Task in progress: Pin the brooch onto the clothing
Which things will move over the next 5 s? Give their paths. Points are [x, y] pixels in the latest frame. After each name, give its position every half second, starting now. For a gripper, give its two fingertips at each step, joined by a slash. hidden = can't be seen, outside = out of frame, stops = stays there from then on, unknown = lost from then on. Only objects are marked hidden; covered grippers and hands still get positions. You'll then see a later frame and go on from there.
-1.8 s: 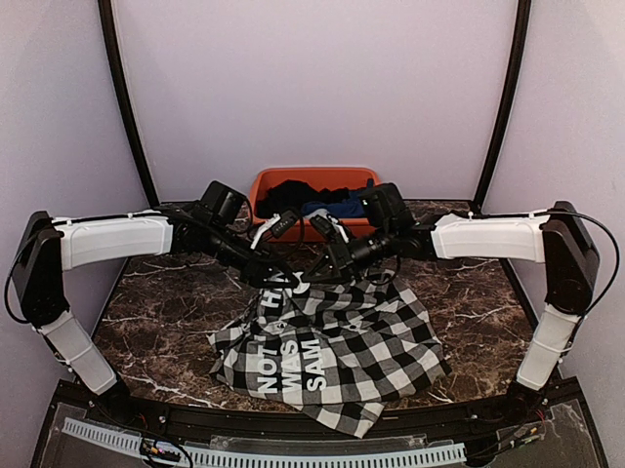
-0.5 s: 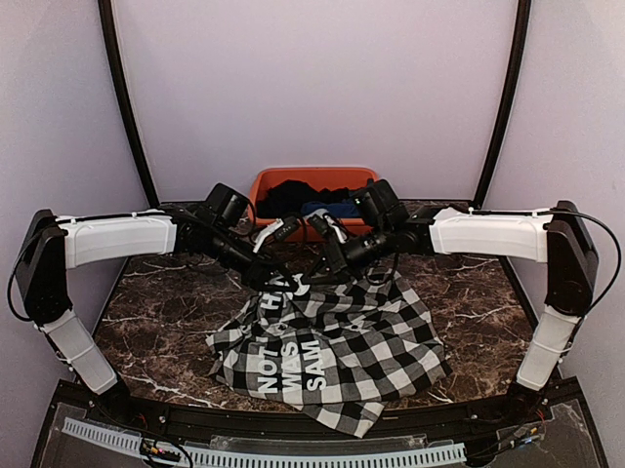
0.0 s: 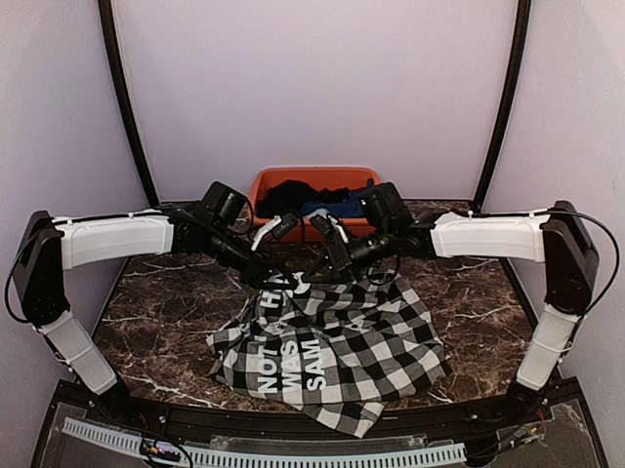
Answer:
left gripper: [297, 284]/[295, 288] [298, 278]/[296, 282] [299, 277]/[297, 281] [299, 279]/[297, 283] [299, 281]/[297, 285] [299, 283]/[297, 287] [299, 283]/[297, 287] [299, 284]/[297, 288] [294, 280]/[292, 284] [289, 282]/[286, 287] [284, 284]/[281, 288]

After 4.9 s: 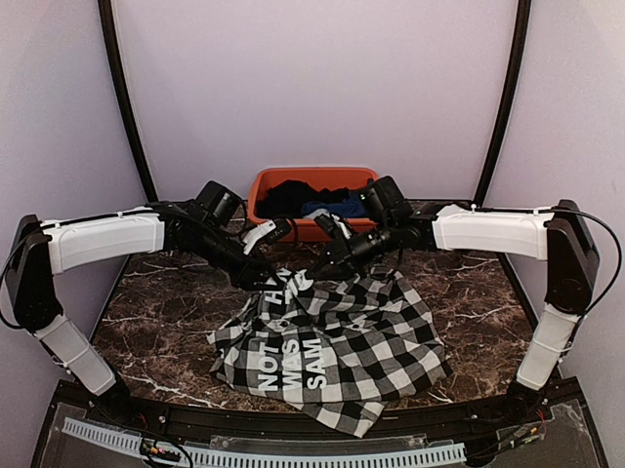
black-and-white checkered shirt: [332, 343] [332, 344] [330, 346] [329, 348] [327, 348] [323, 343] [318, 331] stops
round white brooch: [303, 282] [293, 287] [284, 289] [269, 297] [264, 305] [269, 287] [270, 270] stops
left gripper: [284, 285]/[281, 289] [280, 283]/[277, 287] [274, 288]/[271, 291] [259, 301]/[254, 304] [252, 306]/[247, 309] [256, 292]/[251, 295] [246, 285]/[240, 288] [242, 271]/[231, 278] [233, 282]/[220, 291] stops
right gripper: [306, 274]/[310, 279] [305, 265]/[311, 278] [351, 244]/[365, 257] [378, 292]/[395, 300] [372, 295]/[394, 301] [389, 293]/[397, 297] [401, 284]/[407, 287] [397, 226]/[409, 239] [463, 221]/[472, 229] [461, 228]/[469, 235] [457, 233]/[466, 239]

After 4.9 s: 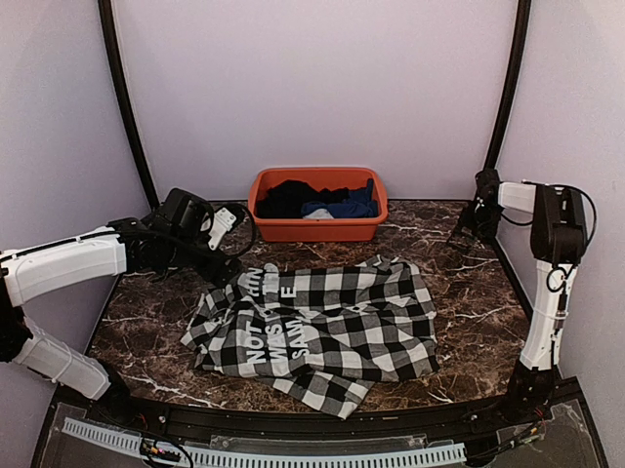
round white brooch: [460, 241] [460, 241] [460, 241] [460, 240] [460, 239] [464, 235] [453, 218] [426, 194] [395, 209] [372, 255] [367, 256]
left gripper: [233, 278]/[221, 287] [233, 278]/[221, 287] [233, 278]/[221, 287] [233, 278]/[221, 287] [233, 278]/[221, 287] [233, 278]/[221, 287] [242, 276]/[230, 285] [263, 271]/[252, 281] [292, 248]/[285, 253] [309, 233]/[306, 237] [326, 236]/[324, 241]
right gripper: [457, 233]/[466, 239] [458, 234]/[465, 240] [458, 235]/[465, 241] [459, 235]/[464, 239] [459, 234]/[463, 238] [462, 231]/[466, 234] [452, 213]/[456, 217] [428, 190]/[429, 194] [398, 207]/[399, 211] [375, 255]/[374, 259] [369, 259]/[365, 262]

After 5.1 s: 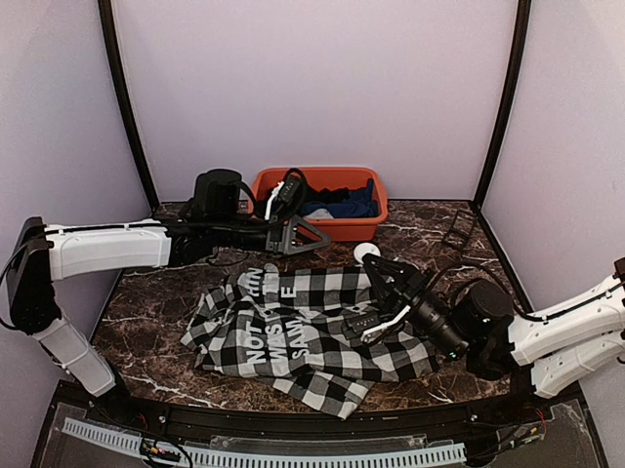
round white brooch: [366, 254] [367, 255] [368, 256] [369, 255] [371, 253] [371, 252] [370, 254] [346, 267] [323, 281] [318, 285] [321, 286]
left gripper: [330, 238]/[328, 243] [347, 235]/[345, 240] [358, 238]/[356, 243] [362, 245]/[361, 250] [364, 252]/[363, 256] [364, 254]/[363, 257] [364, 256]/[363, 260] [339, 269]/[338, 273] [315, 282]/[313, 287] [311, 286]/[309, 291] [313, 287]/[311, 292]
right gripper: [368, 256]/[364, 259] [369, 258]/[365, 261] [370, 259]/[366, 262] [371, 258]/[367, 261] [372, 255]/[368, 258] [373, 254]/[369, 258] [380, 243]/[369, 267] [376, 230]/[366, 251] [371, 217]/[362, 235] [353, 236]/[348, 250] [331, 267]/[331, 275]

